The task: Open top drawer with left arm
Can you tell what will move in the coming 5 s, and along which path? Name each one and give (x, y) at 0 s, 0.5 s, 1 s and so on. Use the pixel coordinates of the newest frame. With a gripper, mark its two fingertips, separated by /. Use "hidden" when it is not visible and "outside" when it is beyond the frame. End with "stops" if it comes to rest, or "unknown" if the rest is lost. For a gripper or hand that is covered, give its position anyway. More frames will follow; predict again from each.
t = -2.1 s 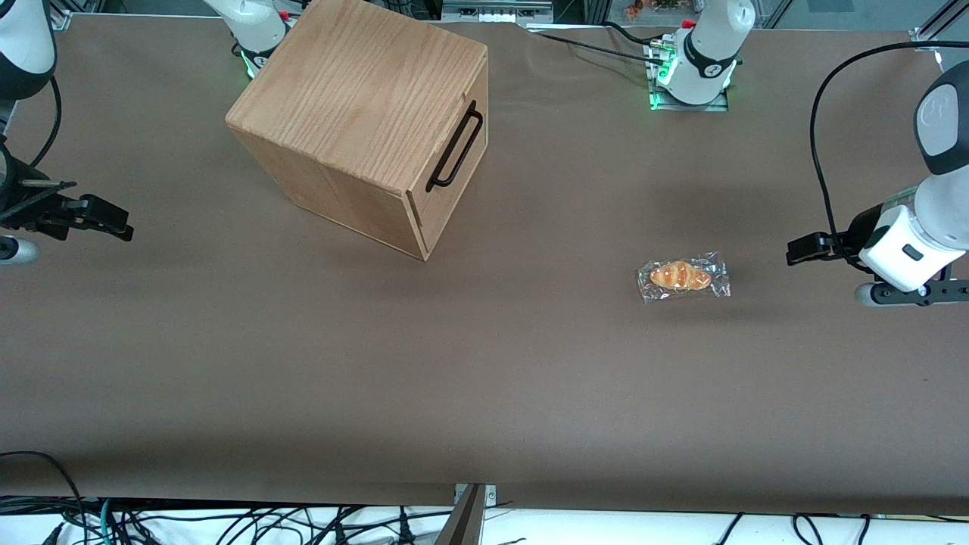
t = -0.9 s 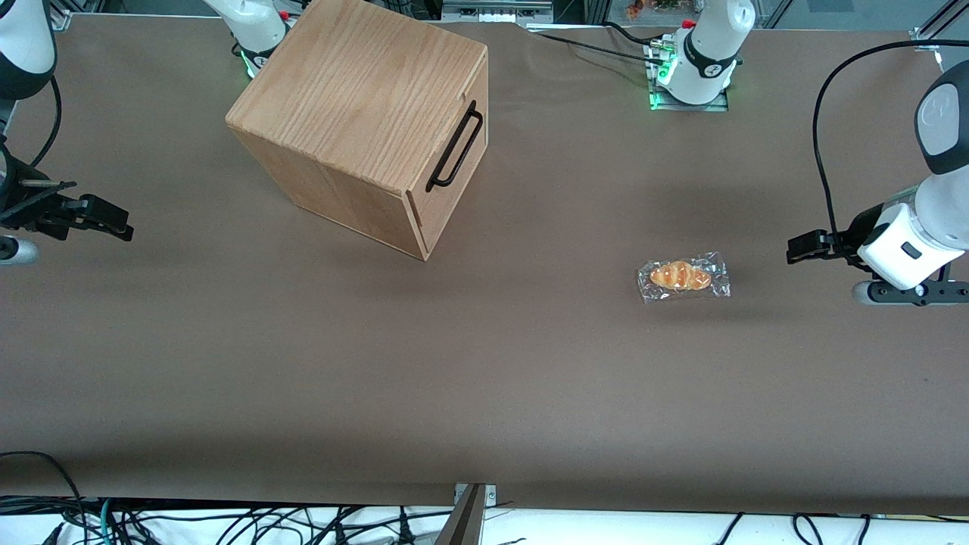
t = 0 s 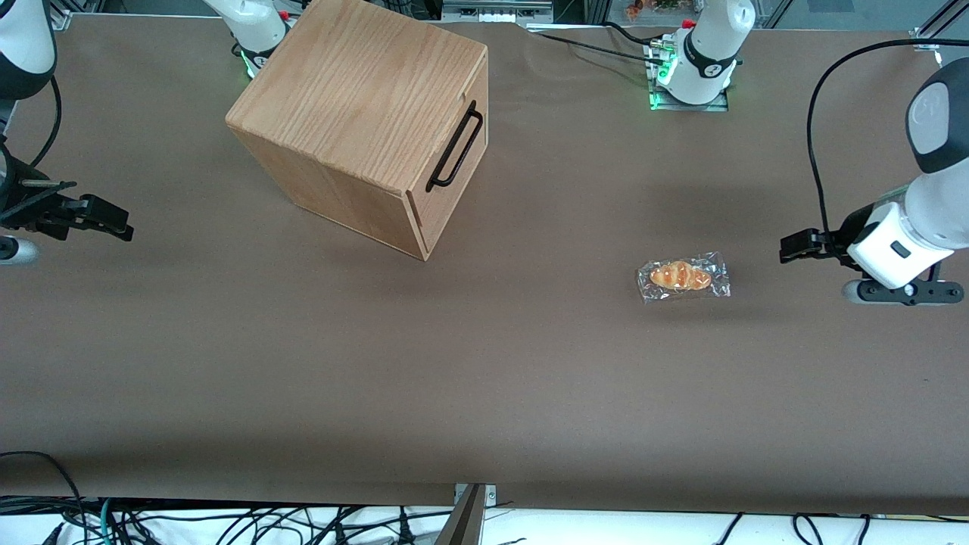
gripper: (788, 255)/(845, 256) (713, 242)/(768, 247) (652, 220)/(706, 228) (580, 193)/(633, 200) (543, 187)/(594, 191) (497, 179)/(547, 182) (478, 177)/(527, 181) (465, 169)/(512, 173) (458, 161)/(504, 166) stops

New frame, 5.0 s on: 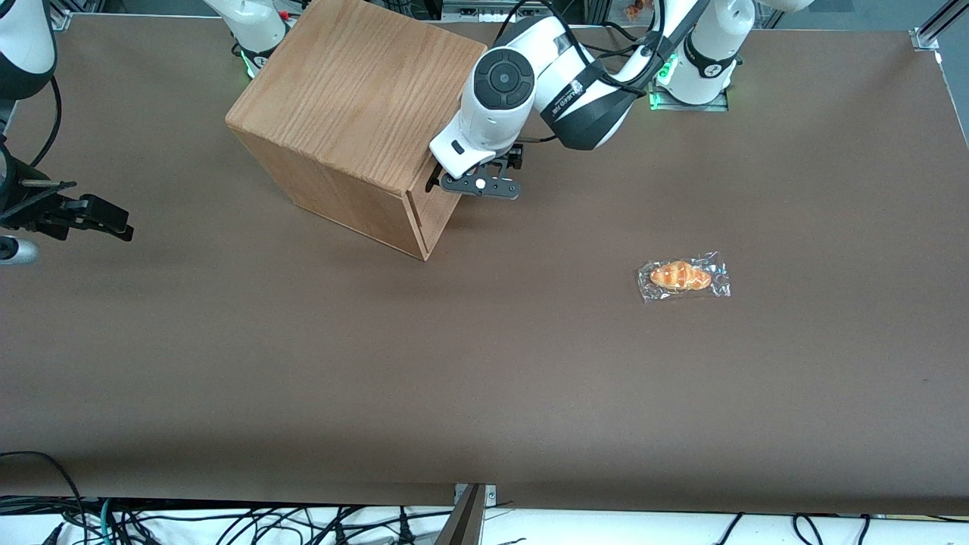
wooden top drawer with black handle: (383, 112) (383, 112) (383, 112) (383, 112) (384, 112) (386, 113) (392, 116) (405, 121) (411, 125) (423, 129) (433, 133)
gripper: (456, 159)/(501, 165) (456, 161)/(501, 166) (456, 163)/(501, 168) (456, 166)/(501, 171) (457, 167)/(502, 172) (460, 169)/(505, 174) (466, 171)/(511, 177) (478, 176)/(523, 182) (483, 178)/(528, 183) (496, 183)/(541, 189) (504, 186)/(549, 192)

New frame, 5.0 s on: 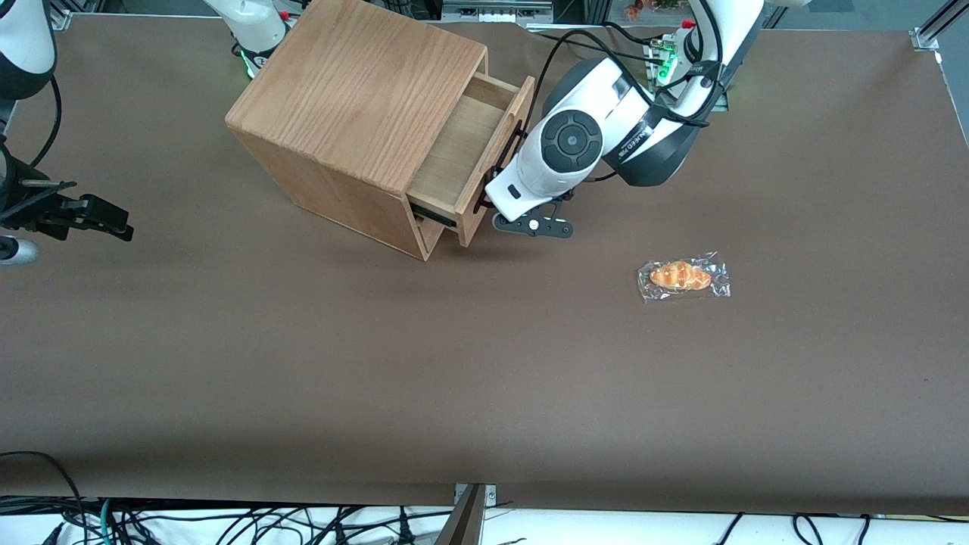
wooden top drawer with black handle: (433, 133) (440, 136) (443, 138) (444, 138) (444, 138) (444, 138) (446, 139) (451, 141) (456, 143) stops
gripper: (504, 186)/(549, 192) (512, 190)/(557, 195) (514, 191)/(559, 197) (514, 191)/(560, 197) (514, 191)/(560, 196) (515, 191)/(561, 196) (516, 190)/(562, 196) (521, 192)/(568, 197) (530, 196)/(576, 201) (532, 197)/(579, 201) (548, 200)/(598, 201)

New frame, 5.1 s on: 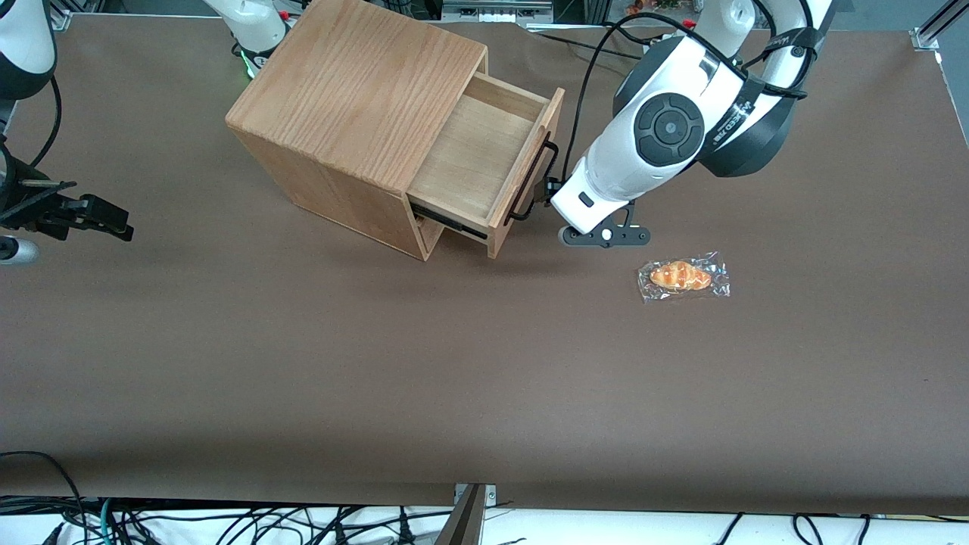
gripper: (550, 200)/(600, 201) (593, 221)/(643, 216) (652, 242)/(704, 231) (707, 252)/(760, 241) (734, 256)/(788, 246) (782, 258)/(839, 249) (809, 256)/(868, 253) (820, 262)/(880, 261) stops

